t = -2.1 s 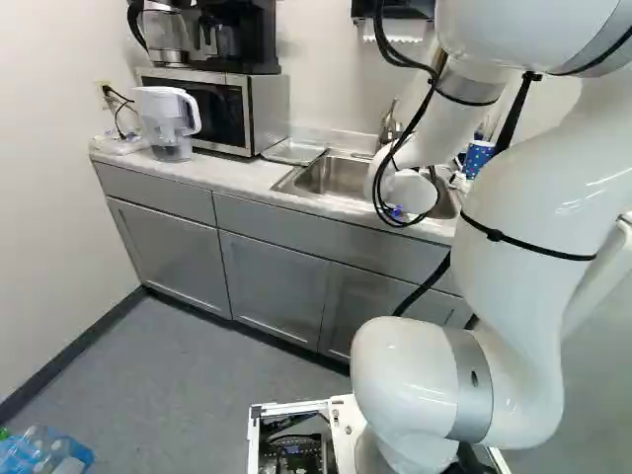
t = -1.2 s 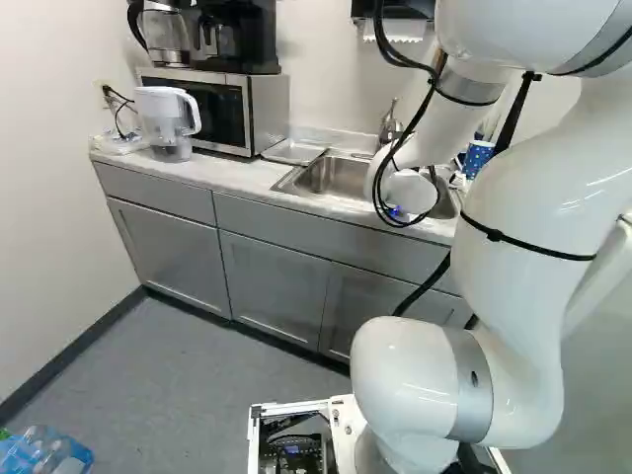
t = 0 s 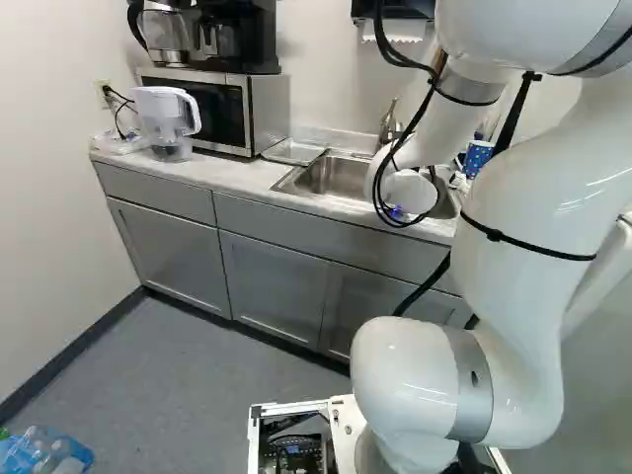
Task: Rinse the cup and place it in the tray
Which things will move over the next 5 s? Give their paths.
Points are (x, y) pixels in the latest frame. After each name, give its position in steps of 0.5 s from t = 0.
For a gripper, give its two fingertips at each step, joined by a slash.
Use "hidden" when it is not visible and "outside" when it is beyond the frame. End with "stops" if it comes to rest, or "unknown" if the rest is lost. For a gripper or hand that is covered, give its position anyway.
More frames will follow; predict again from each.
robot gripper: (382, 171)/(404, 174) (382, 171)/(404, 174) (379, 170)/(401, 173) (369, 166)/(391, 169) (357, 160)/(379, 163) (346, 151)/(367, 154) (333, 141)/(354, 144) (328, 135)/(350, 140) (331, 132)/(347, 144) (334, 130)/(344, 147) (336, 128)/(341, 148)

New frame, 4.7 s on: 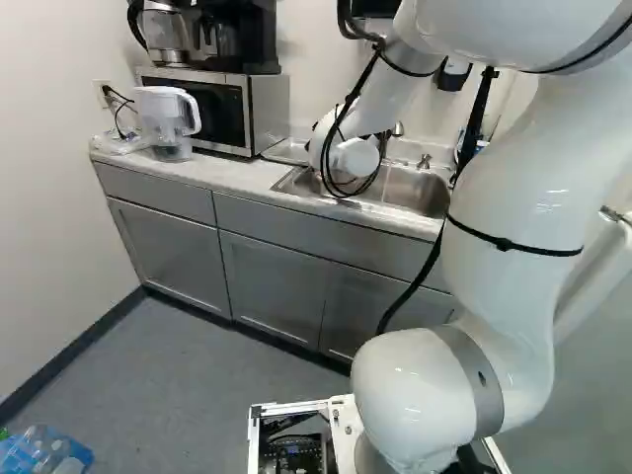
robot gripper: (335, 128)/(343, 148) (338, 128)/(340, 149) (341, 128)/(337, 149) (343, 129)/(334, 148) (346, 130)/(332, 146) (347, 132)/(330, 145) (348, 132)/(330, 144) (347, 132)/(330, 145) (346, 131)/(332, 146) (343, 129)/(334, 148) (341, 127)/(337, 149)

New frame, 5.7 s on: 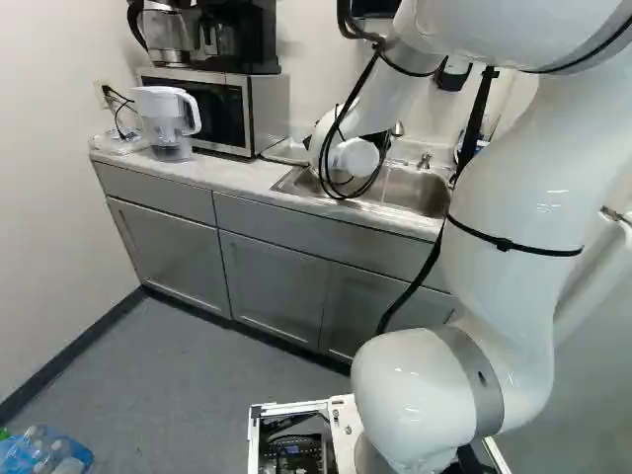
robot gripper: (337, 127)/(341, 149) (334, 129)/(344, 148) (330, 131)/(347, 146) (329, 134)/(349, 142) (328, 137)/(350, 139) (323, 135)/(345, 137) (311, 135)/(332, 137) (299, 135)/(319, 137) (289, 135)/(308, 138) (286, 138)/(305, 141) (283, 136)/(310, 140)

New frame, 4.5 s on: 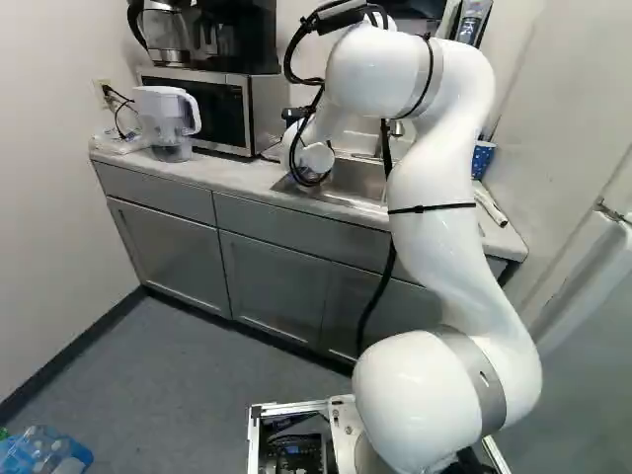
robot gripper: (286, 138)/(305, 141) (283, 136)/(310, 140) (280, 135)/(315, 139) (279, 129)/(316, 134) (280, 121)/(317, 126) (281, 114)/(318, 119) (285, 107)/(321, 112) (292, 99)/(328, 104) (301, 92)/(338, 97) (312, 85)/(349, 90) (324, 79)/(360, 84)

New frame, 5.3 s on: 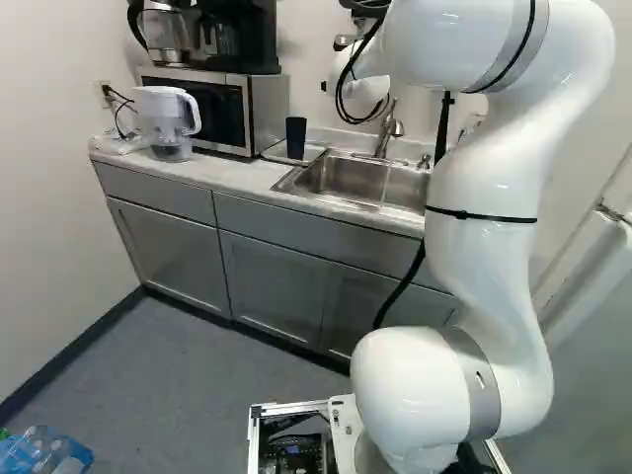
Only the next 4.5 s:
robot gripper: (331, 75)/(367, 80) (343, 79)/(378, 84) (356, 82)/(389, 87) (367, 86)/(393, 89) (374, 87)/(390, 89) (378, 88)/(386, 89) (379, 90)/(385, 91) stops

